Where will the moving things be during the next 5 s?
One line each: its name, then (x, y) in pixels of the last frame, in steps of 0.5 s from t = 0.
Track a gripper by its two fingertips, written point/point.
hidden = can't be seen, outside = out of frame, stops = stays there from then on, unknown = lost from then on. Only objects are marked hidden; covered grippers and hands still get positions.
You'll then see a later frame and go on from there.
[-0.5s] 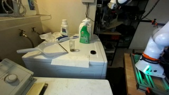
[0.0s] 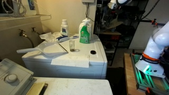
gripper: (108, 22)/(105, 24) (108, 22)/(105, 24) (108, 22)/(105, 24) (100, 8)/(96, 9) (83, 2)/(81, 3) (85, 7)/(85, 9) (85, 8)/(85, 11) (86, 17)/(85, 19) (88, 21)/(87, 23) (87, 23)/(86, 24) (86, 22)/(86, 23)

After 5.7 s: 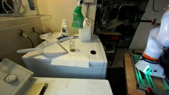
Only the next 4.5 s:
green spray bottle: (78, 16) (68, 12) (65, 18) (70, 37) (77, 58) (82, 70) (85, 76) (98, 79) (104, 81) (107, 82)
gripper: (81, 3)/(81, 4) outside outside (66, 7)/(72, 10) (79, 36)/(86, 39) (83, 48)/(89, 51) (88, 53)/(95, 58) (102, 57)/(110, 61) (108, 60)/(115, 63) (108, 57)/(121, 61)

